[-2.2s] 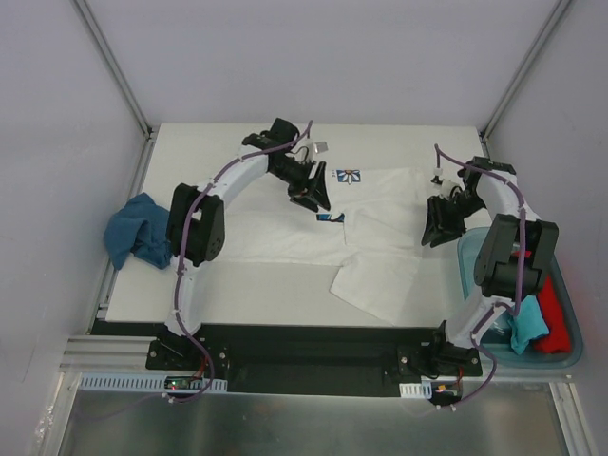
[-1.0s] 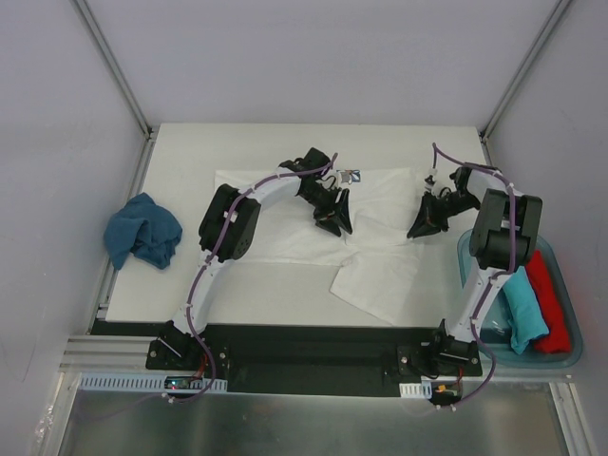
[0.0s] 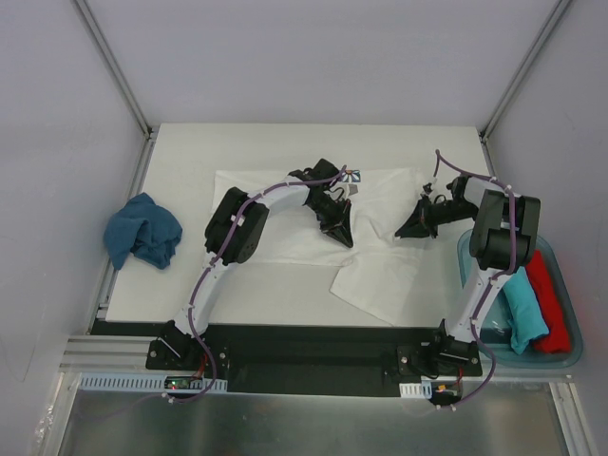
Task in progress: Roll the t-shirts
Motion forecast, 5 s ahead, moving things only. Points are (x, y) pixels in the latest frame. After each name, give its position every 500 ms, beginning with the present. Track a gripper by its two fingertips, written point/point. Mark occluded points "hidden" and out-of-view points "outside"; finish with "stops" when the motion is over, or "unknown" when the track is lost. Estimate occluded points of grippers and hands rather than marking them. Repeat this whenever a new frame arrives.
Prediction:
white t-shirt with flower print: (333, 228) (332, 229) (330, 231) (330, 233) (330, 233) (331, 229) (334, 215) (336, 205) stops
robot's left gripper: (353, 245)/(354, 245) (343, 247)/(344, 246) (343, 243)/(344, 243) (337, 251)/(338, 250) (287, 188)/(293, 188) (242, 186)/(248, 187) (238, 181)/(246, 185) (234, 162)/(249, 168) (216, 144)/(239, 157) (222, 213)/(242, 223) (205, 218)/(226, 223)
robot's right gripper: (396, 235)/(396, 235) (399, 237)/(399, 237) (399, 257)/(399, 257) (404, 261)/(409, 265) (429, 194)/(435, 195) (410, 188)/(412, 187) (417, 173)/(417, 173) (413, 158)/(424, 148) (404, 187)/(417, 165) (413, 304)/(407, 283) (406, 297)/(399, 284)

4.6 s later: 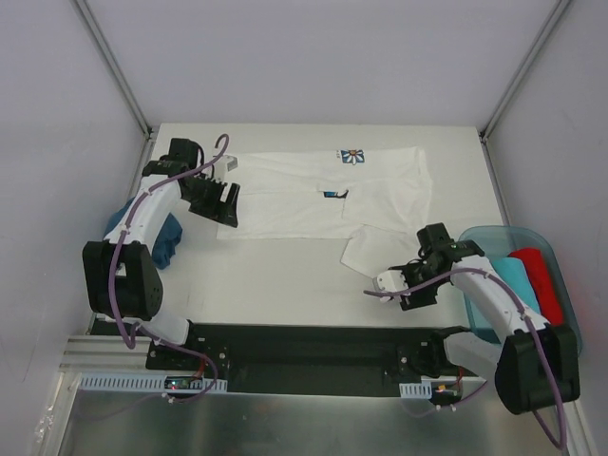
white t-shirt with flower print: (336, 203) (336, 203) (336, 203) (336, 202) (335, 200) (334, 192) (333, 183) (329, 180) (326, 177) stops
robot's left gripper: (216, 216)/(236, 224) (205, 218)/(226, 223) (205, 233)/(227, 235) (211, 237)/(224, 237) (220, 238)/(221, 238) (223, 213)/(225, 213) (220, 192)/(221, 192) (218, 181)/(220, 181) (217, 178)/(219, 178) (219, 169)/(220, 169) (207, 158)/(221, 159)
robot's right gripper: (410, 303)/(403, 284) (405, 293)/(399, 282) (404, 281)/(404, 281) (404, 277)/(404, 277) (406, 266)/(406, 266) (429, 214)/(429, 214) (436, 173)/(436, 173) (430, 156)/(430, 156) (422, 149)/(422, 149) (422, 150)/(422, 150) (416, 155)/(431, 145)

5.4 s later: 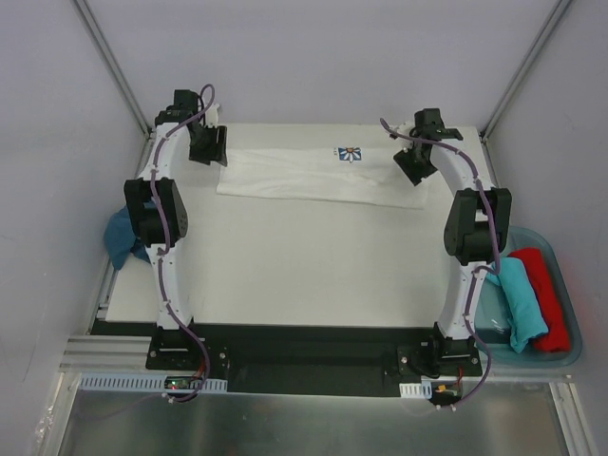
white t-shirt with flower print: (326, 176) (324, 181) (323, 186) (322, 203) (321, 219) stops
robot's left gripper: (210, 163)/(226, 164) (218, 186)/(225, 186) (222, 206)/(223, 206) (211, 248)/(221, 248) (281, 188)/(291, 198) (355, 186)/(360, 200) (380, 201)/(383, 215) (375, 195)/(375, 197) (357, 180)/(358, 181) (333, 178)/(342, 186) (341, 173)/(351, 182)
robot's right gripper: (417, 182)/(432, 172) (417, 210)/(429, 203) (422, 214)/(422, 214) (428, 235)/(435, 232) (439, 200)/(449, 197) (471, 193)/(484, 192) (471, 197)/(484, 197) stops

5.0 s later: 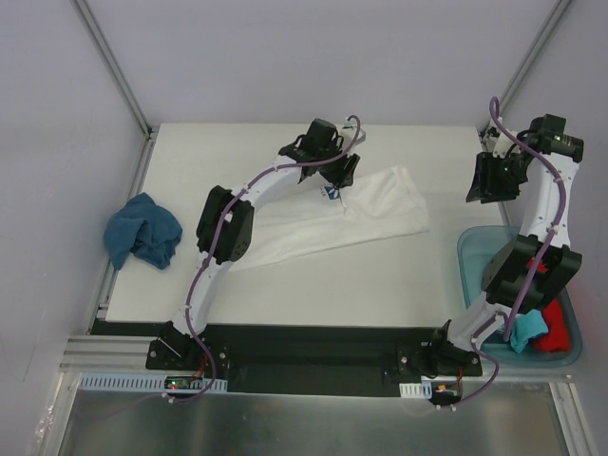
robot's left gripper: (342, 173)/(352, 182) (341, 183)/(348, 189) (345, 180)/(346, 181) (342, 171)/(353, 180) (342, 180)/(350, 187) (345, 185)/(346, 186) (343, 176)/(344, 177) (334, 175)/(335, 176) (278, 196)/(286, 206) (254, 243)/(254, 244) (256, 257)/(256, 259)
robot's right gripper: (468, 200)/(481, 201) (468, 200)/(481, 201) (468, 201)/(481, 201) (466, 202)/(479, 202) (465, 202)/(478, 203) (463, 203)/(476, 204) (459, 203)/(472, 203) (458, 203)/(471, 203) (441, 194)/(452, 191) (396, 207)/(396, 207) (386, 187)/(386, 187)

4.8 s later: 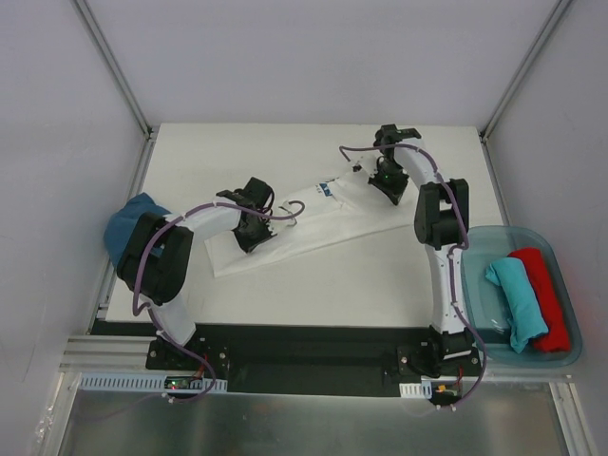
robot's left gripper: (250, 250)/(251, 251) (274, 281)/(275, 283) (272, 274)/(272, 276) (289, 286)/(289, 287) (341, 277)/(342, 279) (331, 273)/(331, 274) (347, 283)/(347, 284) (325, 247)/(335, 267) (281, 308)/(299, 309) (293, 311)/(307, 308) (301, 310)/(302, 309)
robot's right gripper: (396, 204)/(396, 204) (376, 166)/(376, 166) (382, 168)/(382, 168) (371, 177)/(371, 177) (352, 151)/(352, 151) (373, 141)/(373, 141) (396, 170)/(397, 170) (395, 215)/(414, 218) (373, 304)/(388, 313) (363, 306)/(375, 311) (363, 308)/(365, 309)

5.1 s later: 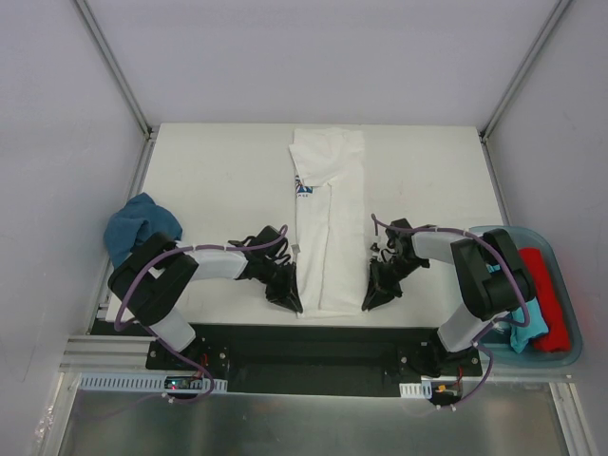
white t-shirt with flower print: (331, 221) (330, 217) (330, 209) (329, 203) stops
robot's left gripper: (301, 309)/(302, 309) (305, 294)/(306, 294) (299, 277)/(300, 277) (298, 260)/(299, 260) (284, 253)/(298, 254) (294, 269)/(295, 270) (326, 275)/(326, 277) (324, 227)/(325, 229) (306, 247)/(303, 269) (305, 264)/(300, 280) (302, 267)/(302, 269)
robot's right gripper: (363, 308)/(363, 308) (361, 299)/(361, 299) (362, 280)/(362, 280) (359, 265)/(360, 265) (357, 255)/(363, 257) (367, 242)/(372, 241) (373, 243)/(378, 242) (389, 225)/(395, 224) (402, 208)/(421, 198) (394, 219)/(413, 203) (371, 271)/(376, 246)

